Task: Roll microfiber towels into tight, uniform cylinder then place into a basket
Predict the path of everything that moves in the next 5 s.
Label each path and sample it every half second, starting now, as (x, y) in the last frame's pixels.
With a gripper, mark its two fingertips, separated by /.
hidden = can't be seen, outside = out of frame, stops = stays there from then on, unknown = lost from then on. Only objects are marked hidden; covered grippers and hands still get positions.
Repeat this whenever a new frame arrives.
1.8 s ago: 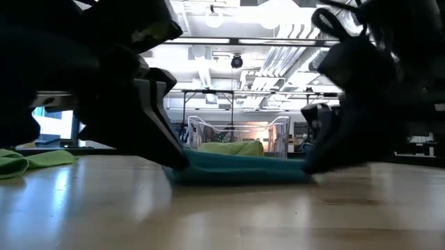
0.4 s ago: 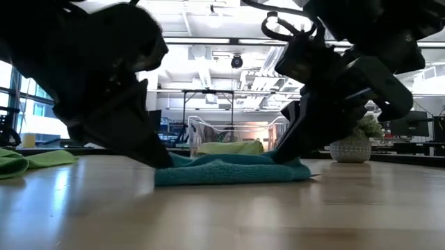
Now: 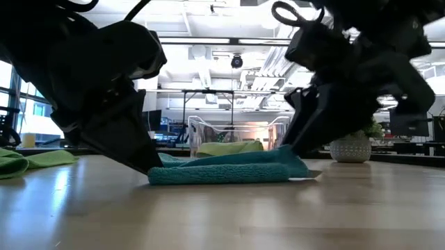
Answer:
teal microfiber towel: (229, 169) (229, 169) (225, 171) (221, 170) (222, 170) (222, 171) (222, 171) (225, 173) (222, 171) (220, 172) (218, 169)
left gripper: (154, 176)/(162, 170) (154, 176)/(162, 170) (154, 176)/(163, 169) (149, 149)/(155, 146) (158, 164)/(165, 154) (167, 178)/(175, 162) (167, 182)/(170, 169) (161, 184)/(166, 175) (158, 172)/(148, 170) (153, 176)/(142, 173) (150, 179)/(141, 175)
right gripper: (293, 153)/(282, 147) (294, 151)/(280, 144) (282, 181)/(269, 164) (276, 181)/(267, 165) (276, 181)/(267, 165) (276, 181)/(268, 165) (277, 179)/(272, 165) (291, 180)/(286, 169) (294, 171)/(288, 162) (308, 173)/(299, 163) (319, 121)/(310, 111)

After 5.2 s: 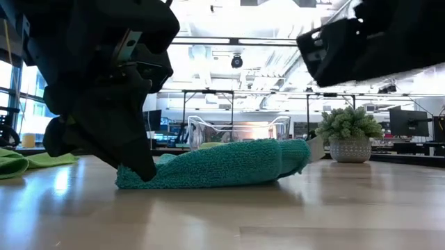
teal microfiber towel: (217, 166) (217, 166) (218, 166) (221, 166) (223, 166) (223, 165) (223, 164) (236, 165) (263, 168) (274, 168) (275, 170)
left gripper: (149, 179)/(140, 175) (149, 179)/(140, 175) (150, 172)/(144, 168) (150, 161)/(149, 158) (150, 150)/(154, 147) (150, 156)/(163, 149) (150, 167)/(172, 154) (170, 174)/(187, 160) (171, 184)/(188, 169) (184, 186)/(198, 170) (191, 186)/(203, 169)
right gripper: (321, 85)/(313, 75) (301, 130)/(279, 117) (290, 154)/(271, 140) (285, 163)/(281, 149) (281, 172)/(290, 159) (276, 171)/(289, 159) (271, 166)/(286, 157) (285, 168)/(296, 157) (346, 162)/(343, 142) (374, 125)/(352, 103) (350, 170)/(328, 149)

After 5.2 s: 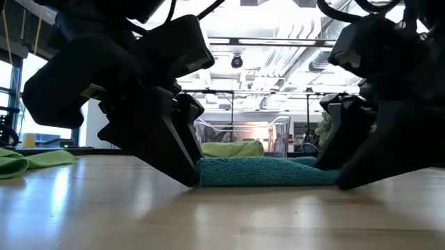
left gripper: (194, 185)/(204, 169) (194, 185)/(204, 169) (195, 185)/(204, 169) (188, 150)/(201, 142) (196, 149)/(209, 139) (205, 182)/(212, 161) (214, 182)/(194, 169) (211, 179)/(187, 170) (206, 179)/(184, 169) stops
right gripper: (341, 187)/(318, 167) (335, 178)/(314, 161) (328, 181)/(317, 165) (325, 181)/(325, 169) (319, 181)/(327, 171) (316, 181)/(326, 172) (327, 183)/(330, 170) (342, 174)/(331, 162) (358, 161)/(331, 151) (366, 155)/(328, 144) (345, 170)/(313, 153)

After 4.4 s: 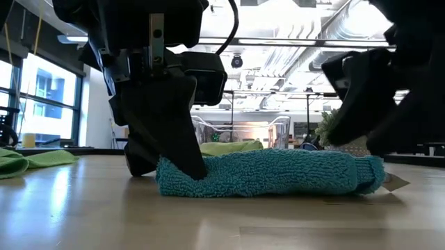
teal microfiber towel: (270, 174) (268, 174) (266, 174) (265, 176) (256, 170) (250, 166) (249, 166) (250, 167) (255, 169) stops
left gripper: (202, 178)/(182, 169) (202, 178)/(182, 169) (203, 178)/(183, 169) (203, 178)/(183, 169) (187, 151)/(182, 145) (165, 125)/(180, 121) (164, 132)/(187, 123) (193, 166)/(208, 149) (210, 187)/(216, 166) (217, 183)/(216, 167) (220, 180)/(211, 170)
right gripper: (371, 151)/(331, 142) (349, 167)/(316, 151) (328, 183)/(301, 159) (321, 191)/(304, 167) (315, 188)/(309, 168) (312, 183)/(315, 167) (305, 178)/(317, 165) (299, 174)/(314, 163) (306, 164)/(314, 154) (323, 113)/(311, 103) (307, 83)/(312, 63)

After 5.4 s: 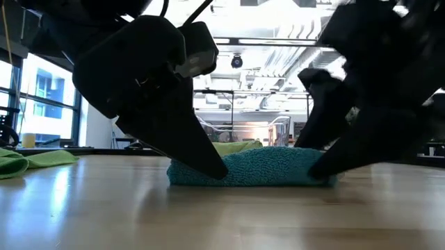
left gripper: (222, 178)/(208, 171) (213, 166)/(206, 159) (203, 155)/(204, 147) (207, 106)/(217, 104) (213, 191)/(221, 170) (216, 192)/(221, 172) (218, 190)/(220, 173) (221, 189)/(218, 173) (219, 185)/(216, 172) (217, 181)/(214, 170) (213, 180)/(211, 170)
right gripper: (312, 176)/(295, 149) (316, 176)/(308, 155) (320, 177)/(321, 160) (321, 177)/(327, 162) (326, 170)/(327, 155) (351, 132)/(330, 124) (343, 135)/(317, 127) (335, 138)/(304, 130) (326, 157)/(303, 142) (316, 179)/(304, 156) (315, 180)/(307, 157)

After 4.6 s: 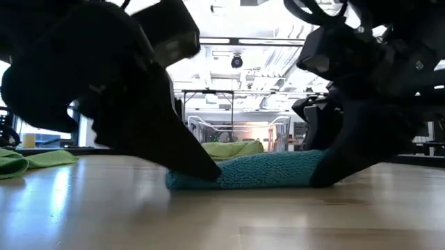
teal microfiber towel: (256, 171) (259, 169) (261, 168) (265, 167) (271, 167) (277, 167) (271, 165) (265, 164) (259, 162) (262, 165) (265, 168)
left gripper: (216, 180)/(213, 170) (212, 181)/(210, 169) (208, 181)/(207, 169) (206, 182)/(205, 169) (215, 180)/(205, 171) (225, 178)/(204, 174) (217, 162)/(205, 158) (210, 147)/(206, 142) (202, 131)/(207, 126) (208, 154)/(213, 143) (214, 176)/(219, 160)
right gripper: (314, 184)/(305, 158) (316, 179)/(308, 157) (317, 174)/(312, 155) (322, 169)/(315, 153) (341, 162)/(318, 147) (360, 155)/(321, 140) (344, 160)/(313, 143) (327, 166)/(305, 145) (311, 172)/(298, 147) (311, 169)/(301, 149) (312, 167)/(305, 151)

